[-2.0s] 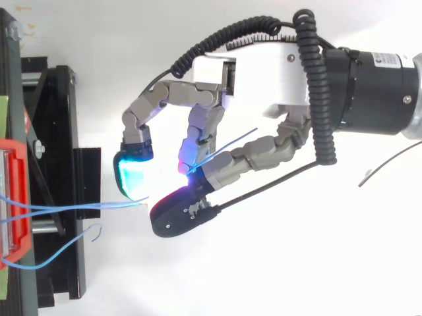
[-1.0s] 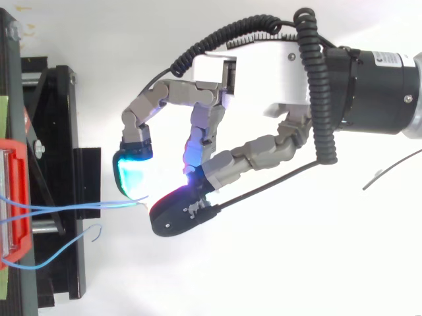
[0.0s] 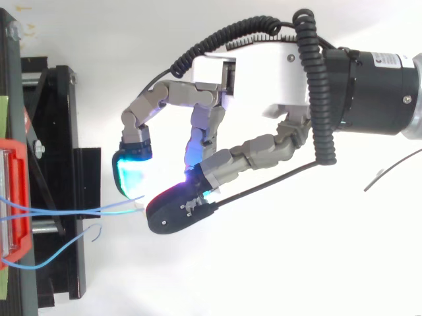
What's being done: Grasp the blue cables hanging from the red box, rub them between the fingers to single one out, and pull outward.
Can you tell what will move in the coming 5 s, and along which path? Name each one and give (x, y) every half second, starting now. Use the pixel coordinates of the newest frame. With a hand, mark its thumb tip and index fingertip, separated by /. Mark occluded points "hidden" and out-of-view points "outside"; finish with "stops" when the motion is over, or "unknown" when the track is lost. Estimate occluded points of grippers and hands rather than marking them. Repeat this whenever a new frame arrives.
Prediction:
long blue cable: (136, 198) (138, 197) (140, 196) (143, 196) (145, 196) (145, 197) (145, 199) stops
blue cable with bent tip: (78, 213) (79, 210) (79, 207) (80, 209) (80, 207) (80, 206) (79, 204) stops
robot hand: (150, 211)/(136, 197) (152, 210)/(138, 197) (154, 210)/(140, 196) (159, 210)/(145, 193) (160, 211)/(145, 193) (160, 212)/(146, 194) (160, 215)/(146, 197) stops

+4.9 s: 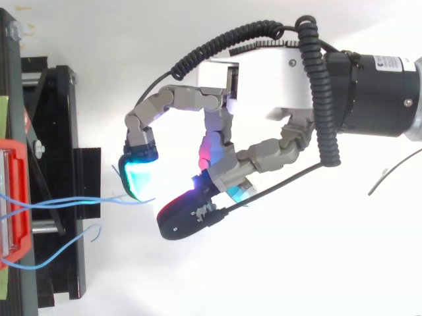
long blue cable: (144, 201) (143, 198) (143, 199) (143, 199) (143, 199) (137, 199) (133, 199) (136, 196) (138, 190) (156, 182) (137, 182)
blue cable with bent tip: (79, 203) (78, 199) (78, 200) (78, 202) (79, 203) (79, 205) (80, 205) (79, 203) (77, 199) (83, 198) (69, 204)
robot hand: (162, 217)/(144, 199) (157, 212)/(142, 196) (157, 213)/(142, 197) (157, 213)/(143, 196) (157, 213)/(144, 196) (157, 212)/(145, 195) (158, 212)/(146, 195) (172, 206)/(161, 191) (193, 196)/(184, 184) (216, 184)/(207, 174) (193, 195)/(181, 182)

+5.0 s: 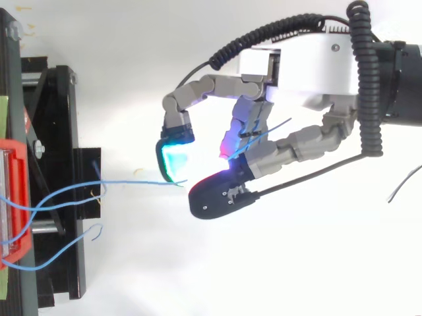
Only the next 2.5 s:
long blue cable: (137, 182) (137, 197) (148, 189) (148, 179) stops
blue cable with bent tip: (69, 204) (80, 201) stops
robot hand: (193, 195)/(181, 182) (206, 212)/(186, 201) (225, 193)/(202, 186) (220, 182)/(197, 172) stops

